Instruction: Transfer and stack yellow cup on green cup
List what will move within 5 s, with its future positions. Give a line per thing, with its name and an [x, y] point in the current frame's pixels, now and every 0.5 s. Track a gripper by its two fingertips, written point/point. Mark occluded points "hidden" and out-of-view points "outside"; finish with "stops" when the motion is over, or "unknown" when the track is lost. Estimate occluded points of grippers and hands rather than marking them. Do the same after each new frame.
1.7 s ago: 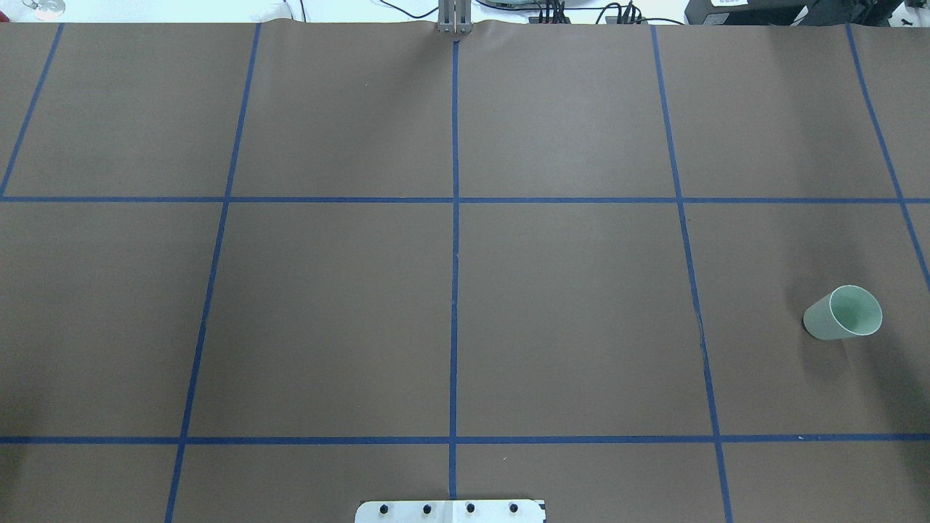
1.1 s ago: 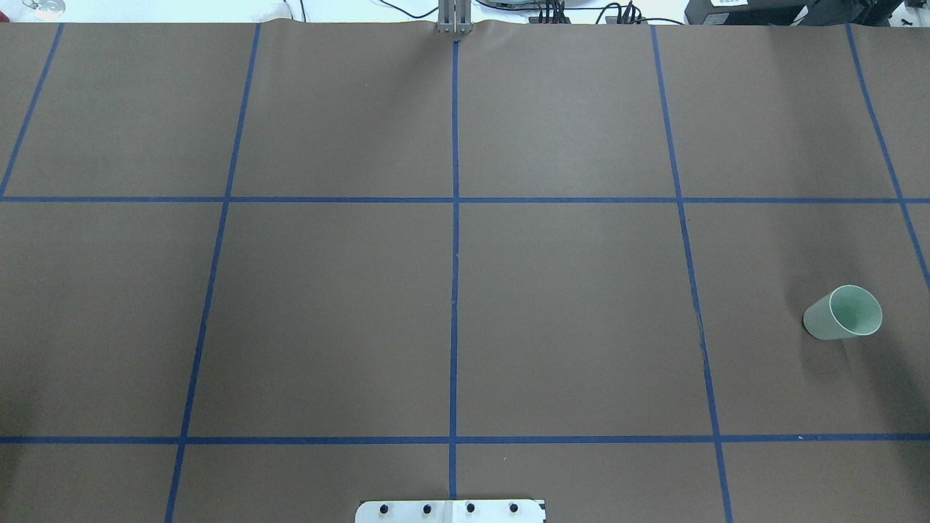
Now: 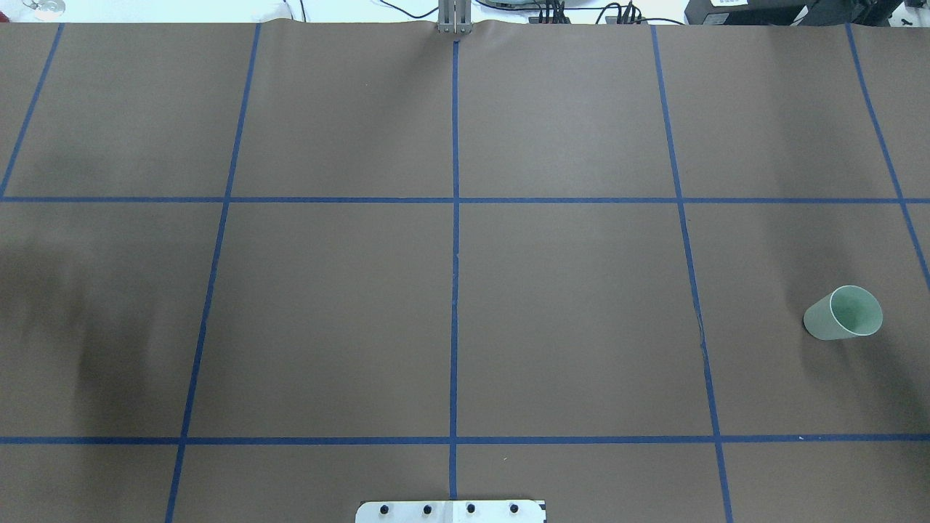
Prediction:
yellow cup: hidden [68, 81] [276, 72] [399, 134] [435, 179] [459, 224] [473, 243] [482, 249] [491, 254] [501, 255] [519, 247]
robot's left gripper: outside [100, 84]/[142, 77] [311, 92]/[349, 99] [395, 132]/[429, 155] [439, 158]/[466, 191] [461, 210]/[485, 247] [476, 229]/[499, 269] [487, 230]/[510, 271] [492, 231]/[514, 272] [499, 241]/[522, 282] [499, 244]/[530, 295]
robot's right gripper: outside [892, 175]/outside [836, 159]/[888, 147] [735, 161]/[777, 139] [571, 183]/[619, 172] [525, 198]/[577, 195] [504, 210]/[557, 212] [494, 246]/[546, 246] [499, 253]/[537, 253] [509, 255]/[520, 254] [516, 252]/[522, 253]

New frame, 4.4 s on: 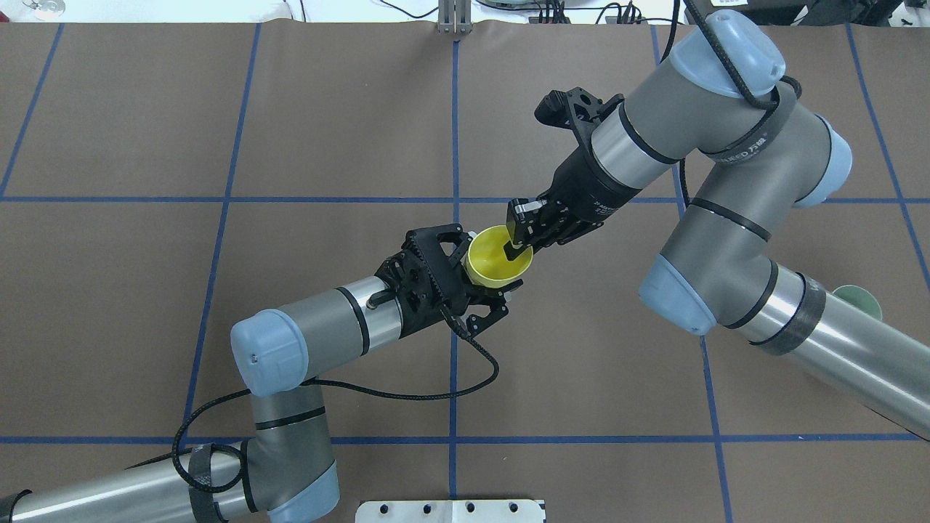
yellow cup: [497, 257] [515, 249] [534, 240] [649, 194] [745, 196] [828, 230] [906, 262] [899, 267] [885, 284] [872, 295] [859, 305]
robot's left gripper: [498, 239]/[521, 281] [501, 241]/[526, 283] [501, 249]/[537, 307] [499, 249]/[537, 307] [482, 223]/[526, 276] [406, 165]/[455, 196] [367, 156]/[415, 178] stops
robot's right gripper: [508, 255]/[521, 255] [512, 254]/[520, 254] [550, 232]/[554, 233] [650, 182]/[653, 183] [846, 214]/[849, 215] outside outside [925, 273]/[928, 274] [913, 290]/[916, 291] stops

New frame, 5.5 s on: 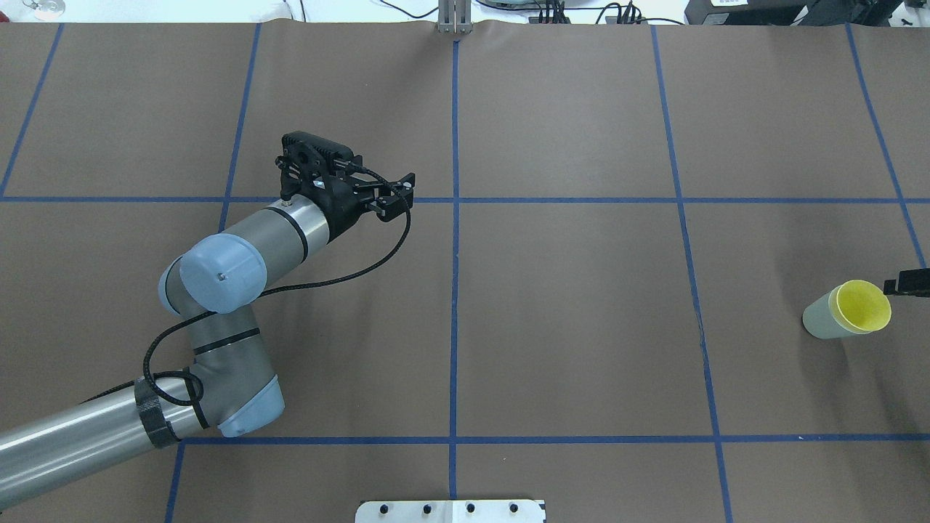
robot's left gripper: [363, 161]/[412, 177] [273, 127]/[321, 140] [97, 95]/[151, 115] outside outside outside outside outside outside outside outside
robot's right gripper: [894, 289]/outside [890, 263]/outside [917, 224]/outside outside outside outside outside outside outside outside outside

